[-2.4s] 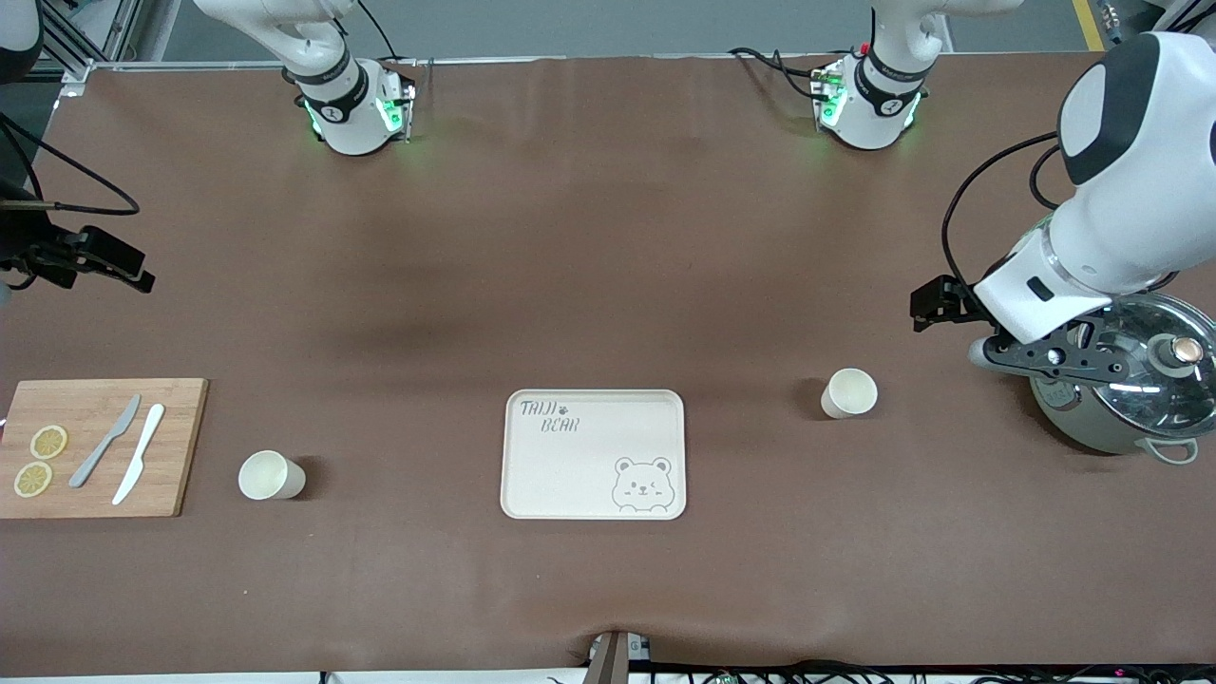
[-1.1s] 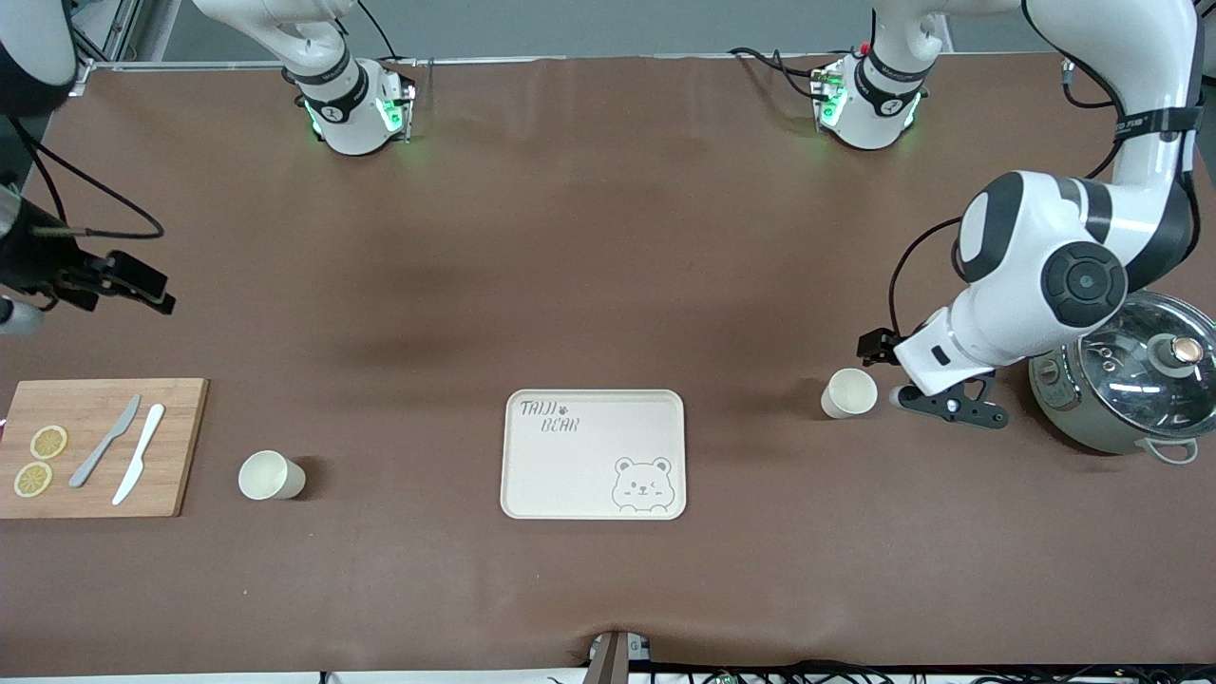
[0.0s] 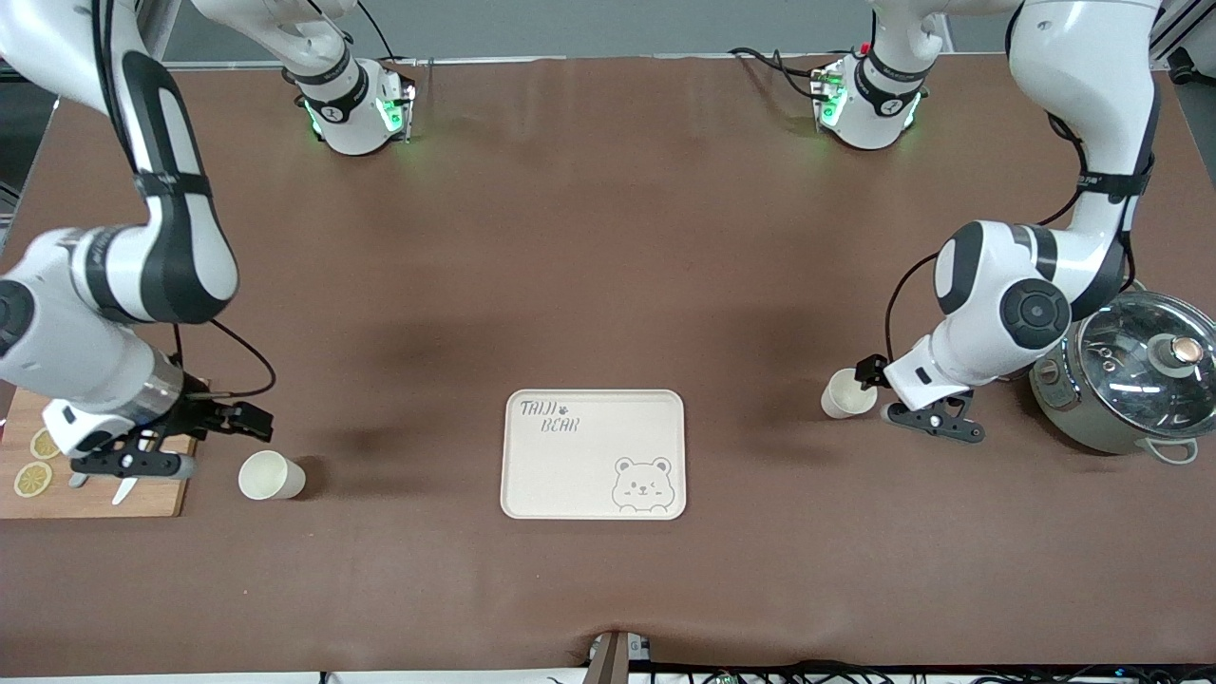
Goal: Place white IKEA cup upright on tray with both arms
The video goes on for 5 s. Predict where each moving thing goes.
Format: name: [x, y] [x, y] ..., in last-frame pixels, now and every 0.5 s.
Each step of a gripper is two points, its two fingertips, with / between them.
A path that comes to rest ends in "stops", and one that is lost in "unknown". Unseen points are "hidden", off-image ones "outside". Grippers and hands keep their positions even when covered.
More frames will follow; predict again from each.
white cup: [270, 477] [272, 478] [276, 479] [299, 480] [337, 482] [376, 484] [437, 480] hidden hidden hidden [534, 460]
white cup: [847, 393] [847, 393] [847, 393] [847, 394] [847, 394] [847, 395] [844, 399] [818, 406] [769, 400] [708, 392] [647, 390]
robot's left gripper: [864, 386]/[919, 400] [854, 392]/[907, 406] [847, 392]/[899, 406] [850, 391]/[901, 406] [867, 398]/[886, 403] [872, 401]/[876, 402] [866, 405]/[869, 406] [848, 413]/[851, 413] [798, 407]/[802, 407] [712, 383]/[715, 383] [669, 389]/[672, 389]
robot's right gripper: [206, 432]/[266, 434] [246, 467]/[301, 468] [267, 476]/[318, 477] [286, 483]/[301, 483] [304, 490]/[305, 490] [357, 489]/[359, 489] [451, 474]/[453, 474] [525, 469]/[527, 469] [549, 458]/[551, 457] [531, 460]/[565, 457] [496, 466]/[553, 465]

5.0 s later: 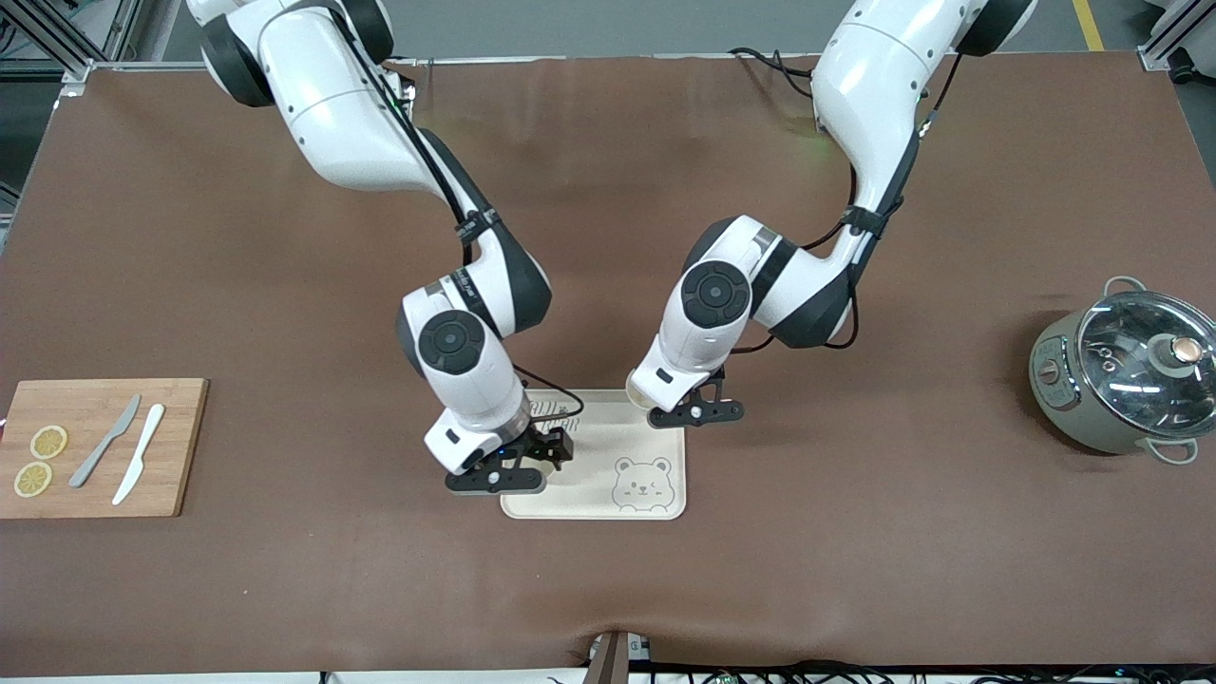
white cup: [648, 389] [643, 397] [637, 405] [628, 426] [625, 434] [631, 425] [637, 413] [641, 410] [646, 412] stops
robot's left gripper: [670, 389]/[673, 389] [667, 401]/[670, 401] [656, 405]/[659, 405] [646, 428]/[649, 428] [642, 441]/[645, 441] [639, 440]/[642, 440] [655, 416]/[658, 416] [658, 413]/[661, 412] [666, 415]/[669, 415] [661, 418]/[686, 417] [652, 419]/[704, 414]
robot's right gripper: [502, 466]/[557, 463] [412, 475]/[472, 481] [304, 470]/[366, 485] [182, 461]/[251, 470] [84, 424]/[156, 433] [47, 368]/[121, 376] [46, 330]/[119, 336] [57, 308]/[129, 313] [71, 296]/[142, 301] stops

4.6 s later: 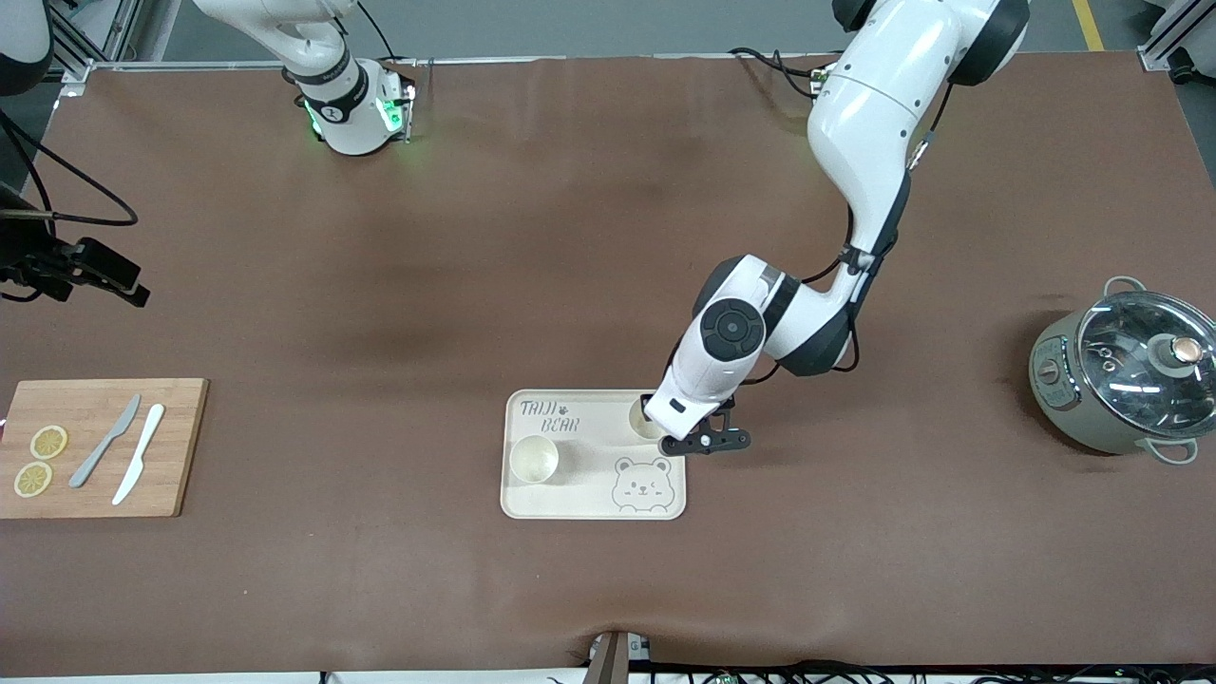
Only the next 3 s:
robot's left gripper: [659, 420]/[691, 417] [656, 418]/[709, 413] [852, 460]/[913, 459] [962, 452]/[1026, 457] [975, 330]/[1052, 337] [951, 283]/[1032, 292] [932, 260]/[1014, 273]

